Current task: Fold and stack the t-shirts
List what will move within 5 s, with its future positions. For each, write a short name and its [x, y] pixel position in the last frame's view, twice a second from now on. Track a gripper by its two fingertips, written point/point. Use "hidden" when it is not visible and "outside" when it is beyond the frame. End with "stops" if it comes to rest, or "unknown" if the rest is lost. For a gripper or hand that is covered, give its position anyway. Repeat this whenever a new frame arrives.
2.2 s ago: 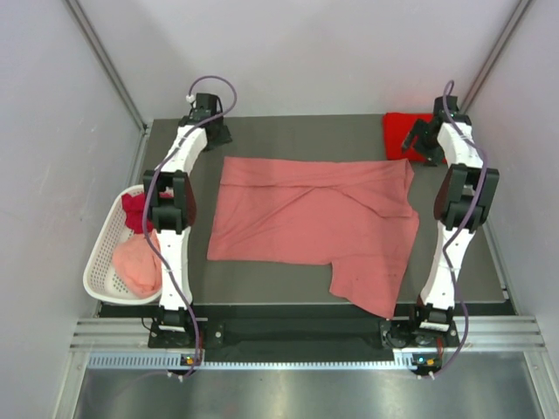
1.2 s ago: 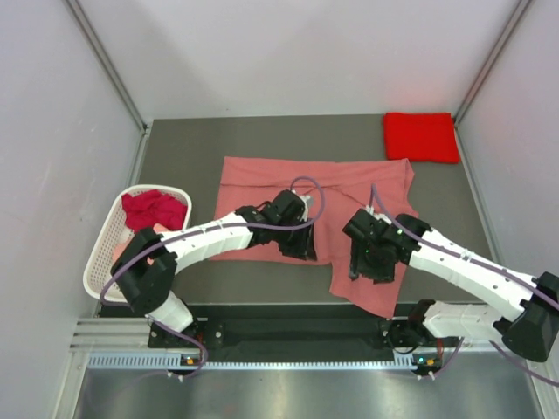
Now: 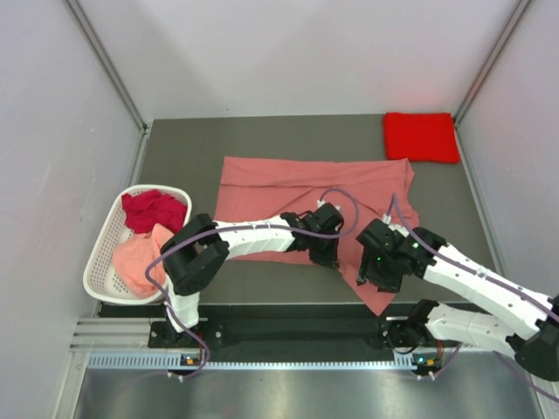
robot's left gripper: [337, 267]/[337, 267] [321, 241]/[321, 241] [322, 246]/[322, 246] [322, 246]/[322, 246] [298, 246]/[312, 247] [209, 242]/[218, 240] [202, 256]/[211, 252] [205, 262]/[215, 257] [212, 258]/[212, 258] [211, 257]/[211, 257] [210, 245]/[210, 245]
robot's right gripper: [361, 281]/[378, 287] [348, 280]/[362, 284] [343, 286]/[352, 288] [348, 288]/[349, 289] [362, 285]/[362, 285] [363, 281]/[363, 281] [368, 279]/[369, 279] [371, 279]/[371, 279] [380, 260]/[380, 260] [408, 237]/[408, 237] [413, 249]/[414, 249]

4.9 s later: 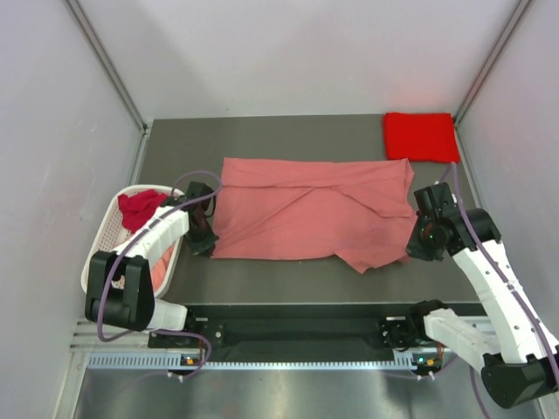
salmon pink t-shirt: [315, 211] [317, 203] [318, 197] [318, 195] stops
robot's left gripper: [210, 255]/[210, 255] [215, 215]/[215, 215] [223, 192]/[223, 192] [224, 190]/[224, 190] [223, 188]/[223, 188] [223, 184]/[223, 184] [223, 187]/[223, 187] [220, 186]/[226, 183] [220, 176]/[231, 171] [237, 196]/[246, 193] [244, 206]/[249, 205]
robot's right gripper: [413, 253]/[414, 253] [415, 208]/[415, 208] [405, 177]/[405, 178] [395, 166]/[395, 166] [391, 158]/[391, 158] [390, 159]/[391, 159] [397, 157]/[397, 157] [394, 159]/[394, 159] [381, 158]/[386, 160] [372, 167]/[384, 173] [346, 190]/[356, 193]

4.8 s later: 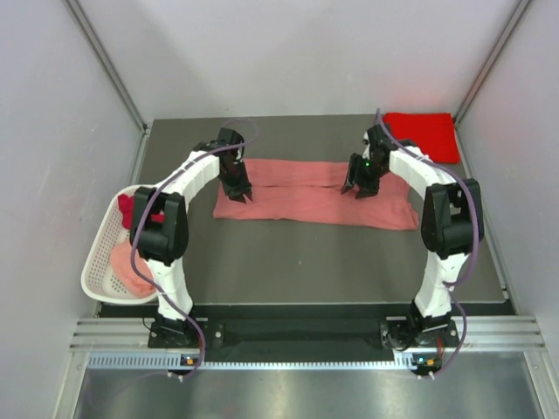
robot's left gripper: [246, 201]/[251, 199] [237, 211]/[241, 210] [236, 211]/[241, 210] [235, 212]/[240, 211] [235, 212]/[239, 211] [235, 213]/[239, 211] [230, 211]/[240, 209] [244, 171]/[260, 170] [250, 188]/[266, 189] [274, 178]/[290, 188] [271, 180]/[285, 191]
robot's right gripper: [344, 192]/[356, 197] [349, 187]/[358, 190] [352, 185]/[366, 189] [353, 190]/[362, 193] [352, 192]/[360, 195] [350, 176]/[350, 176] [323, 148]/[340, 154] [353, 182]/[381, 192] [360, 177]/[384, 194] [361, 180]/[384, 197] [359, 182]/[381, 200]

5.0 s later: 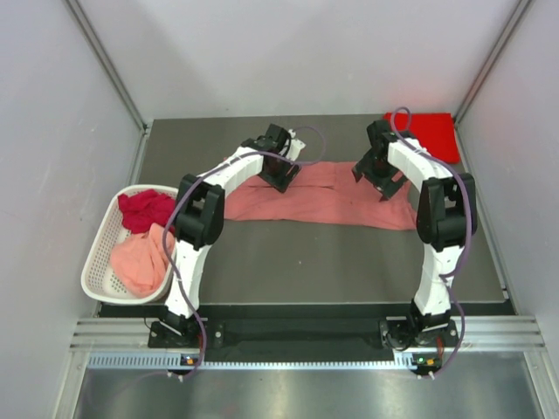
salmon pink t-shirt: [318, 192] [318, 192] [318, 192] [318, 192] [318, 192] [318, 192] [318, 192] [318, 192] [317, 194] [312, 198] [299, 207]
robot's left gripper: [270, 181]/[284, 191] [244, 164]/[264, 167] [226, 208]/[241, 201] [230, 199]/[250, 192] [225, 222]/[239, 214] [217, 223]/[230, 214] [213, 224]/[225, 216] [219, 215]/[219, 215] [217, 226]/[217, 226] [230, 239]/[230, 239] [236, 276]/[236, 276]
robot's right gripper: [359, 182]/[381, 200] [358, 182]/[385, 193] [358, 194]/[386, 205] [378, 192]/[403, 207] [376, 191]/[401, 205] [376, 182]/[401, 196] [370, 178]/[395, 191] [362, 182]/[387, 194] [353, 187]/[378, 198] [343, 184]/[369, 191] [321, 181]/[347, 185]

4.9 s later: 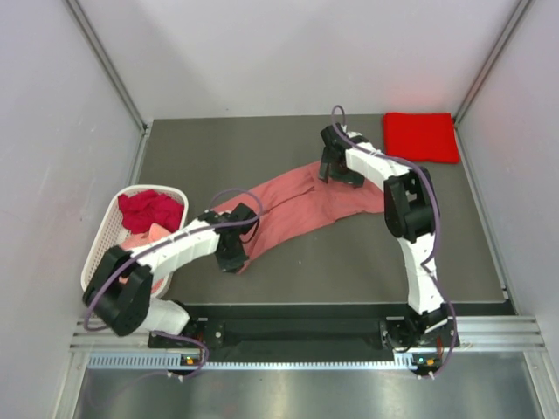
salmon pink t-shirt: [302, 204] [290, 215] [284, 220] [284, 220] [284, 220] [281, 216] [277, 210] [276, 208] [275, 206] [278, 207] [280, 209]
robot's left gripper: [237, 271]/[237, 271] [252, 298]/[252, 298] [266, 295]/[283, 295] [280, 219]/[302, 221] [300, 191]/[315, 198] [300, 174]/[313, 176] [281, 162]/[294, 160] [263, 166]/[281, 163] [220, 229]/[239, 226] [220, 226]/[237, 223] [230, 253]/[246, 249]
robot's right gripper: [328, 182]/[354, 187] [302, 177]/[328, 179] [297, 165]/[323, 165] [350, 148]/[379, 153] [379, 207]/[411, 213] [379, 211]/[411, 218] [368, 214]/[398, 220] [304, 260]/[328, 261] [278, 284]/[293, 289] [287, 285]/[288, 286] [306, 292]/[306, 292]

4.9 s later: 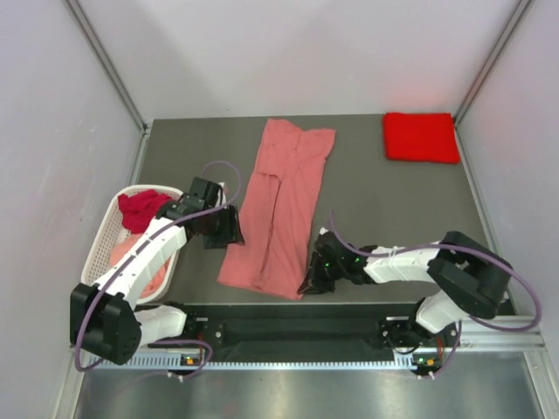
salmon pink t-shirt: [279, 209] [284, 211] [287, 212] [287, 212] [287, 212] [287, 212] [287, 212] [288, 214] [290, 202] [291, 187] [291, 184]
robot's left gripper: [228, 246]/[244, 243] [230, 273]/[246, 267] [228, 293]/[241, 286] [229, 297]/[241, 291] [231, 290]/[244, 283] [234, 295]/[244, 290] [240, 293]/[240, 293] [238, 290]/[238, 290] [248, 243]/[248, 243] [262, 199]/[262, 199] [257, 191]/[257, 191]
robot's right gripper: [300, 290]/[300, 290] [321, 289]/[324, 290] [313, 290]/[323, 293] [313, 293]/[323, 296] [312, 293]/[322, 297] [311, 293]/[322, 297] [316, 298]/[317, 299] [318, 306]/[318, 306] [324, 254]/[324, 254] [324, 215]/[324, 215] [324, 201]/[324, 201]

